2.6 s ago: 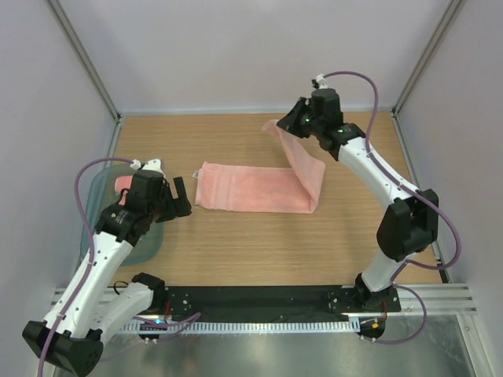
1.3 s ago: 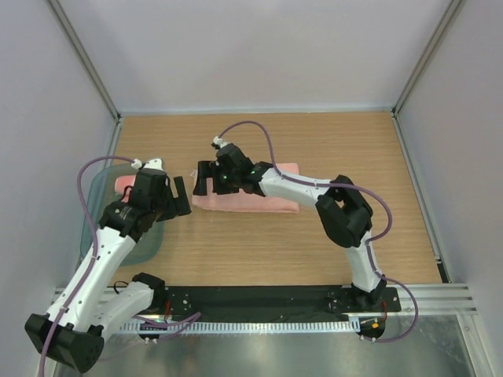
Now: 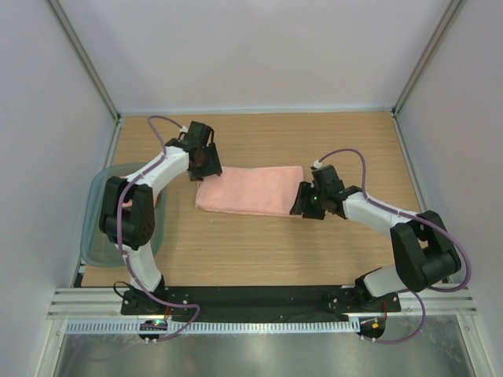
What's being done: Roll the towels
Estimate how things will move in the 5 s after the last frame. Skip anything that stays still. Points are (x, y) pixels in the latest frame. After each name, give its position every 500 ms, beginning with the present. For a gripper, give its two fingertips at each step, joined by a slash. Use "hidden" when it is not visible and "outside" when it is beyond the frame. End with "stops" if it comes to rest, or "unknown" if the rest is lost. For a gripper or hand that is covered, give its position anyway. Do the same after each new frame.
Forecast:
robot's left gripper: (204, 178)/(219, 174) (209, 175)/(214, 173) (203, 173)/(221, 170) (218, 179)/(230, 177) (216, 184)/(227, 181) (209, 177)/(219, 171) (201, 172)/(216, 164) (202, 190)/(216, 185) (199, 202)/(212, 197) (196, 198)/(210, 194) (196, 198)/(210, 194)
robot's right gripper: (291, 212)/(303, 215) (292, 216)/(303, 219) (289, 212)/(300, 214) (279, 204)/(286, 206) (286, 206)/(288, 207) (294, 212)/(296, 213) (297, 208)/(300, 209) (294, 199)/(296, 200) (300, 217)/(301, 217) (306, 212)/(307, 212) (287, 170)/(287, 170)

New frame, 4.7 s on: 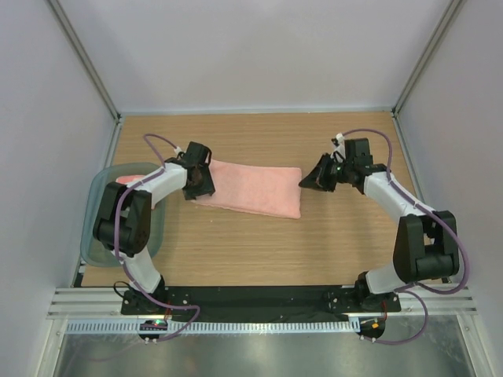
plain pink towel: (249, 189) (249, 189) (249, 189) (258, 190) (277, 192) (282, 193) (283, 193) (282, 193) (277, 192) (271, 192) (268, 192)
robot's left gripper: (196, 197)/(210, 193) (196, 198)/(209, 194) (195, 198)/(209, 194) (195, 197)/(209, 194) (196, 197)/(209, 194) (199, 197)/(214, 194) (214, 197)/(234, 193) (230, 197)/(234, 196) (224, 189)/(225, 189) (218, 190)/(219, 190) (210, 187)/(215, 186)
robot's right gripper: (301, 185)/(301, 185) (285, 177)/(285, 177) (304, 176)/(304, 176) (279, 174)/(279, 174) (304, 201)/(305, 201) (319, 196)/(327, 203) (321, 197)/(332, 205) (321, 198)/(333, 207) (309, 203)/(312, 206) (309, 216)/(309, 216) (324, 220)/(324, 220)

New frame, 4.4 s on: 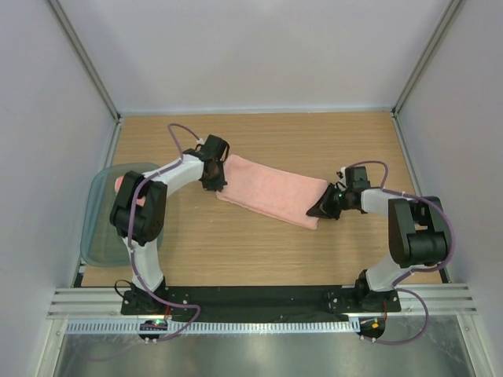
plain pink towel: (271, 192) (268, 192) (265, 192) (263, 192) (262, 191) (262, 191) (262, 192) (257, 191) (253, 191) stops
robot's left gripper: (219, 190)/(219, 190) (213, 187)/(213, 187) (202, 175)/(221, 175) (275, 197)/(291, 204) (293, 219)/(307, 227) (299, 222)/(314, 230) (299, 225)/(311, 232) (300, 222)/(301, 223) (288, 227)/(290, 228) stops
robot's right gripper: (308, 213)/(309, 214) (323, 221)/(324, 221) (325, 204)/(327, 205) (347, 180)/(369, 196) (357, 179)/(380, 197) (355, 181)/(378, 199) (352, 182)/(374, 198) (333, 188)/(351, 204) (304, 203)/(320, 219) (299, 206)/(303, 211) (300, 207)/(301, 208)

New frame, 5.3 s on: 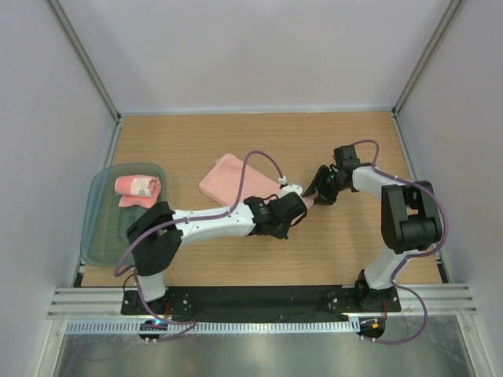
plain pink towel: (253, 196) (254, 196) (260, 203) (254, 203) (247, 203) (246, 203) (244, 203) (241, 205) stops
robot's left gripper: (280, 230)/(282, 231) (281, 232)/(283, 232) (290, 240)/(292, 241) (274, 235)/(275, 235) (263, 236)/(264, 235) (260, 238)/(262, 237) (259, 238)/(260, 237) (254, 241)/(255, 240) (232, 252)/(239, 247) (233, 236)/(238, 234) (258, 235)/(268, 236)
robot's right gripper: (304, 196)/(313, 202) (309, 199)/(313, 201) (328, 185)/(341, 195) (320, 185)/(333, 193) (291, 196)/(299, 200) (280, 210)/(281, 211) (277, 216)/(278, 216) (275, 216)/(275, 216) stops

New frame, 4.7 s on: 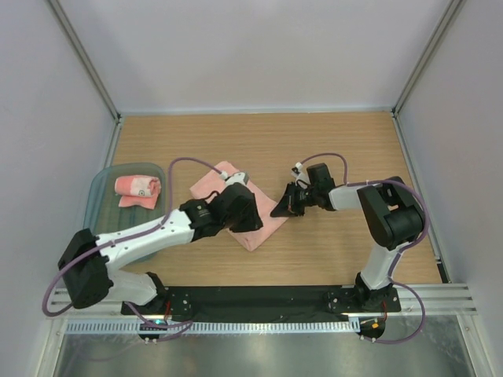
robot's left gripper: (252, 224)/(261, 223) (257, 237)/(266, 237) (249, 235)/(261, 237) (243, 235)/(258, 238) (242, 237)/(257, 239) (250, 236)/(265, 237) (263, 236)/(277, 233) (262, 234)/(276, 232) (256, 228)/(271, 233) (251, 230)/(267, 239) (249, 229)/(266, 239)
robot's right gripper: (272, 215)/(272, 215) (271, 214)/(271, 214) (270, 214)/(270, 214) (268, 214)/(269, 214) (267, 205)/(268, 205) (290, 174)/(308, 181) (286, 213)/(302, 225) (275, 209)/(285, 218) (277, 212)/(284, 217) (277, 211)/(284, 216) (277, 206)/(285, 211)

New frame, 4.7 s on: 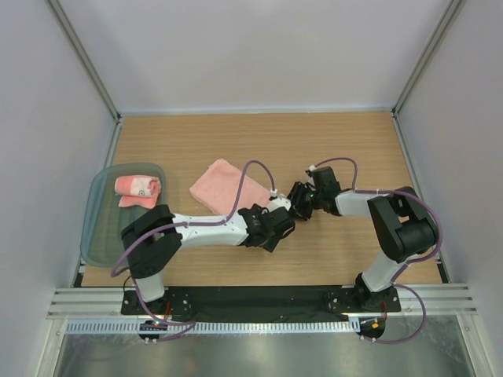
plain pink towel: (240, 200) (244, 200) (249, 200) (254, 205) (255, 210) (249, 208) (244, 206) (238, 204) (232, 201) (224, 199) (215, 197)
robot's left gripper: (250, 230)/(268, 241) (251, 226)/(261, 231) (260, 226)/(265, 228) (275, 239)/(279, 240) (274, 238)/(277, 236) (264, 233)/(267, 230) (256, 232)/(258, 229) (250, 231)/(255, 225) (237, 224)/(246, 221) (222, 229)/(236, 225) (208, 232)/(224, 217)
robot's right gripper: (277, 211)/(284, 216) (279, 200)/(287, 205) (298, 192)/(307, 199) (309, 186)/(320, 193) (309, 188)/(320, 196) (296, 195)/(306, 201) (268, 206)/(272, 208) (262, 205)/(264, 206) (255, 202)/(258, 204) (249, 202)/(252, 203) (249, 207)/(252, 208)

